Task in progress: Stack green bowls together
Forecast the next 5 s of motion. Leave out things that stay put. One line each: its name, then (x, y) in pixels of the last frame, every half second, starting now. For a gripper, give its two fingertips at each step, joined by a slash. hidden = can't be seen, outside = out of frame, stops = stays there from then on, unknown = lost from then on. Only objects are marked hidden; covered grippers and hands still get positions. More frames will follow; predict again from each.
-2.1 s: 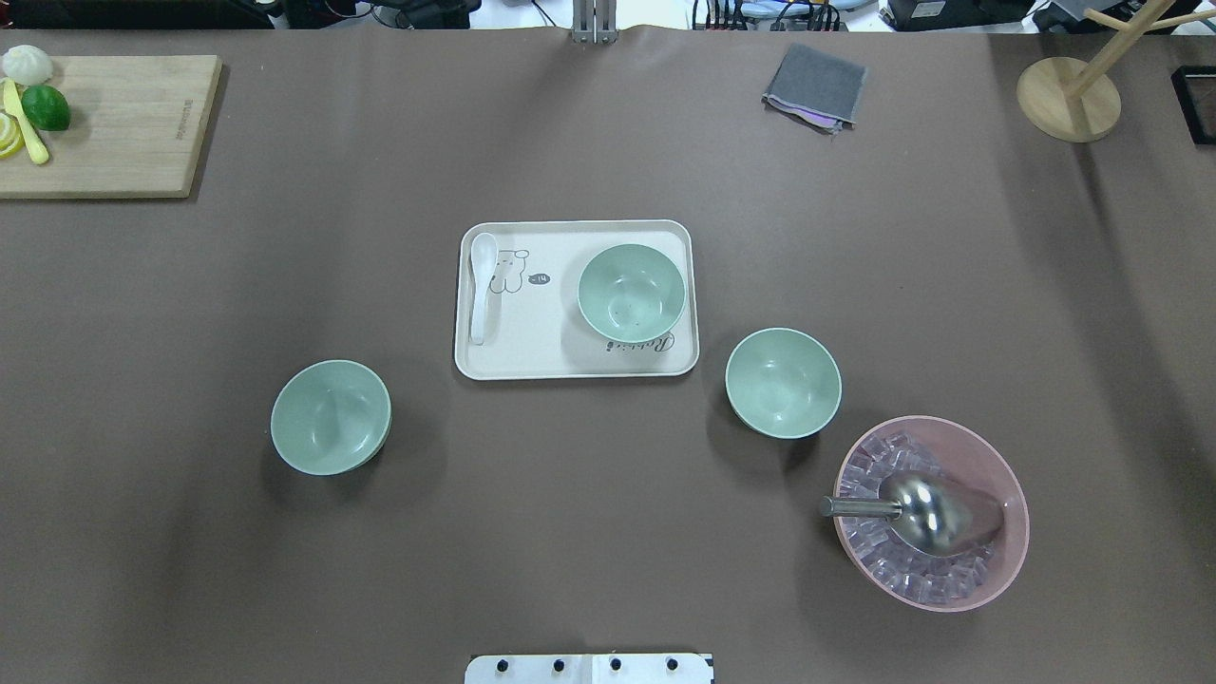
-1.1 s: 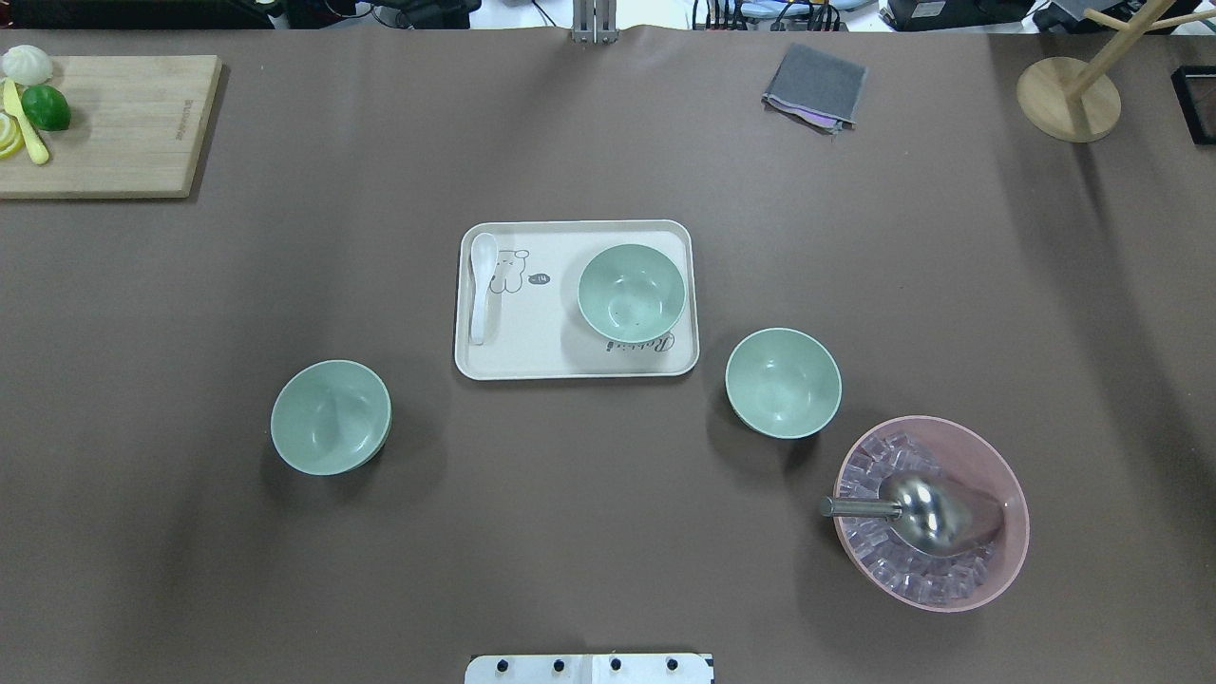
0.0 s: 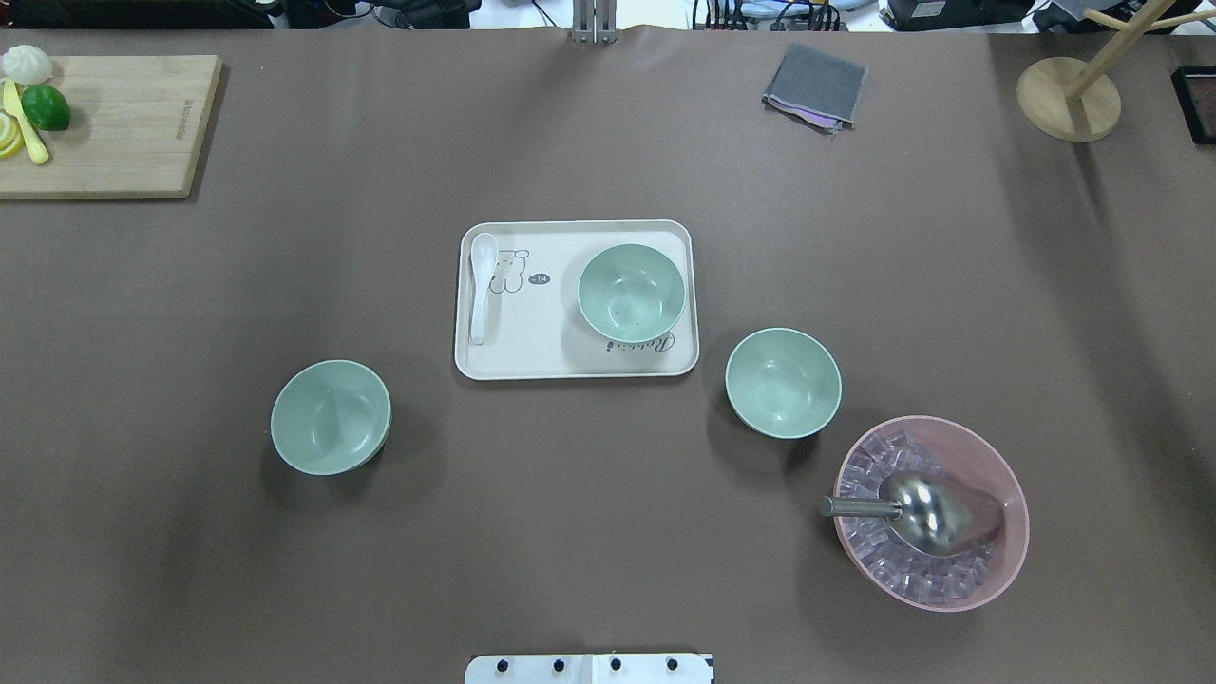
robot's left gripper: outside outside outside outside outside outside/(18, 233) (145, 259)/(209, 254) (238, 327)/(304, 328) (270, 378)/(335, 382) (264, 395)/(322, 399) (292, 412)/(309, 413)

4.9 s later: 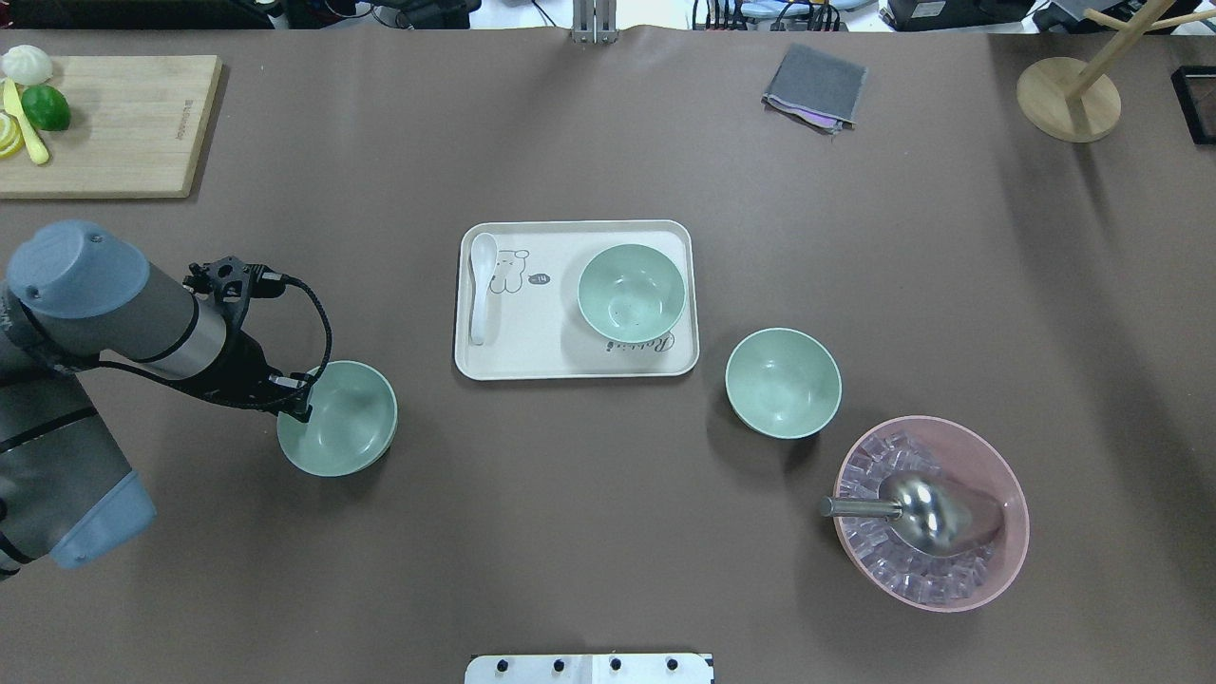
green bowl: (336, 418) (329, 389) (344, 354) (360, 318) (365, 298) (363, 290) (360, 286) (358, 285) (368, 278) (448, 244) (559, 228)
green bowl: (783, 382) (783, 382) (783, 382) (783, 382) (783, 382) (783, 382) (783, 382) (780, 382) (794, 316) (823, 243) (847, 188)
robot's left gripper: (285, 410)/(314, 413) (289, 397)/(291, 397) (294, 347)/(297, 347) (316, 321)/(319, 321) (318, 307)/(321, 306) (316, 300)/(319, 300) (312, 296)/(315, 296) (311, 296)/(314, 295) (318, 289)/(321, 289) (394, 252)/(397, 252) (507, 238)/(510, 237)
robot's right gripper: outside outside (1076, 157)/(1136, 138) (931, 195)/(970, 166) (828, 262)/(865, 230) (791, 326)/(826, 292) (784, 354)/(818, 322) (789, 353)/(802, 341) (816, 299)/(818, 297) (852, 222)/(854, 221) (877, 177)/(879, 176)

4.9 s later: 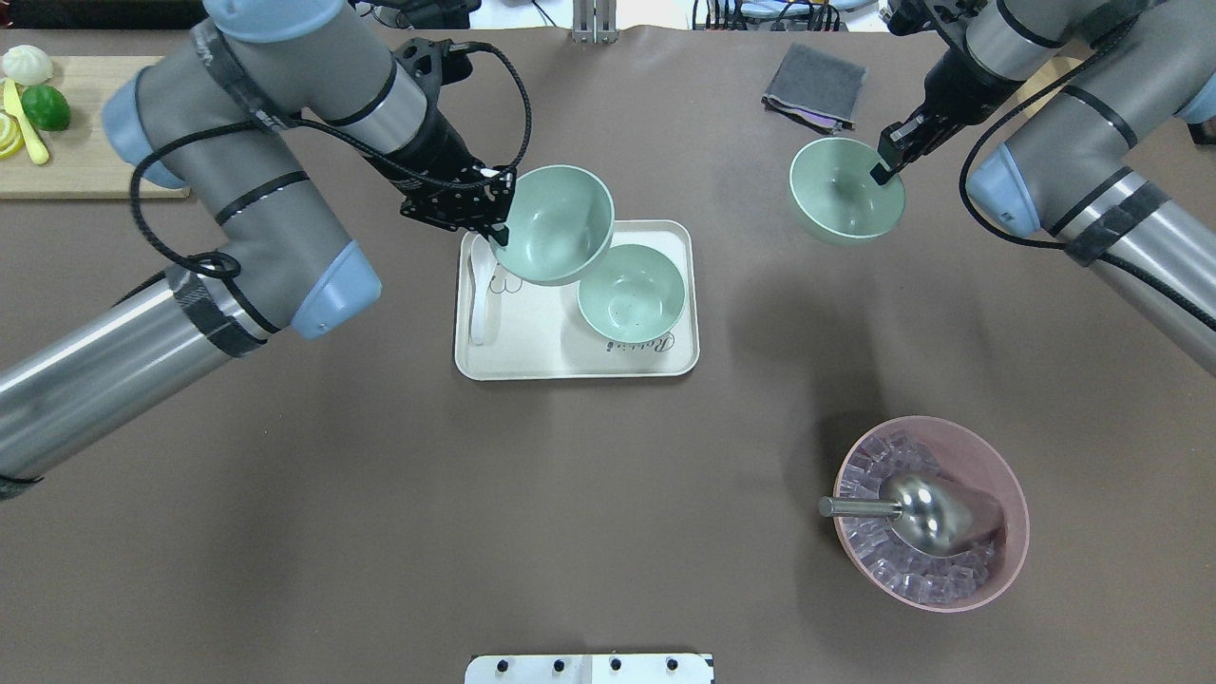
green bowl: (553, 226) (608, 245) (621, 257) (630, 269) (632, 280) stops
green bowl: (847, 190) (847, 169) (847, 166) (846, 166) (843, 164) (815, 167) (742, 184) (680, 208) (648, 233) (636, 242) (630, 257)
robot's left gripper: (496, 238)/(499, 237) (556, 254)/(559, 254) (584, 283)/(587, 283) (589, 284)/(592, 284) (574, 276)/(592, 274) (526, 240)/(590, 223) (460, 206)/(523, 186) (420, 199)/(482, 177) stops
robot's right gripper: (875, 181)/(878, 180) (879, 161)/(882, 160) (878, 158)/(881, 157) (878, 158)/(880, 157) (876, 156)/(879, 156) (856, 150)/(858, 149) (785, 172)/(788, 172) (721, 217)/(724, 218) (688, 245)/(691, 245) (678, 248)/(681, 249) (675, 251)/(677, 252)

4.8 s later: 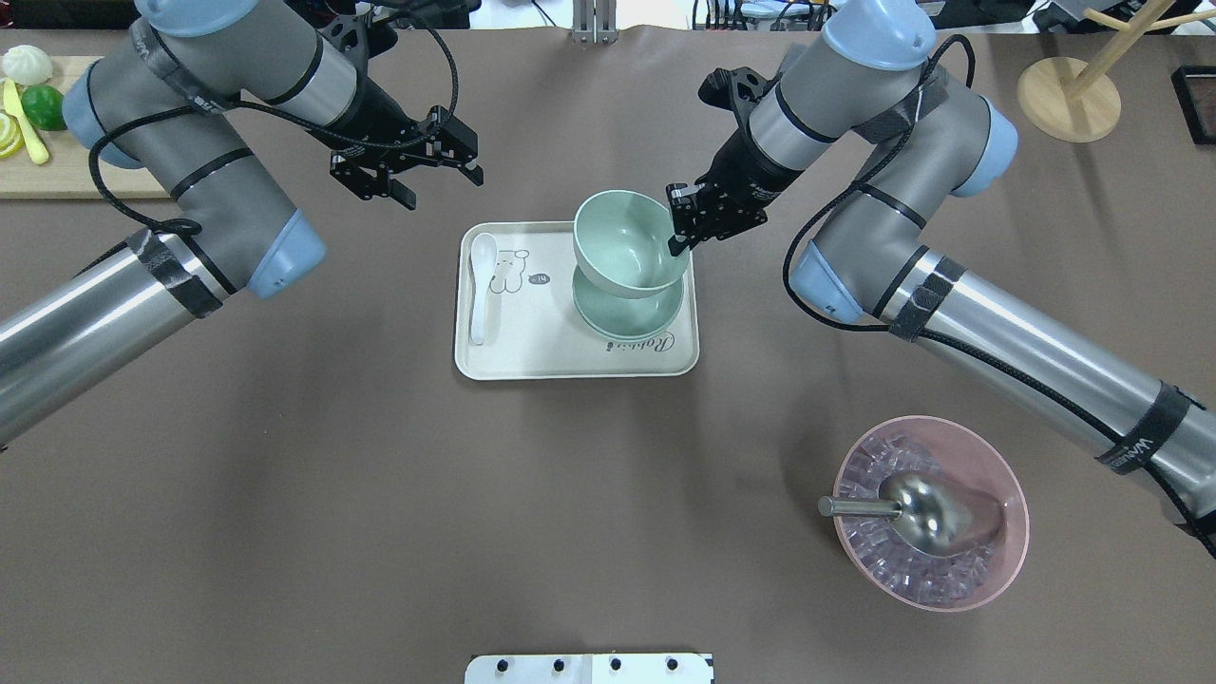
green bowl: (631, 243) (629, 278) stops
robot's left gripper: (416, 202)/(478, 180) (416, 202)/(478, 180) (416, 202)/(477, 180) (390, 190)/(451, 167) (185, 89)/(251, 82) outside/(9, 51) outside outside outside outside outside
robot's right gripper: (674, 250)/(677, 250) (670, 259)/(685, 260) (665, 242)/(719, 248) (713, 179)/(773, 197) (870, 127)/(930, 135) (1051, 148)/(1123, 133) outside outside outside outside outside

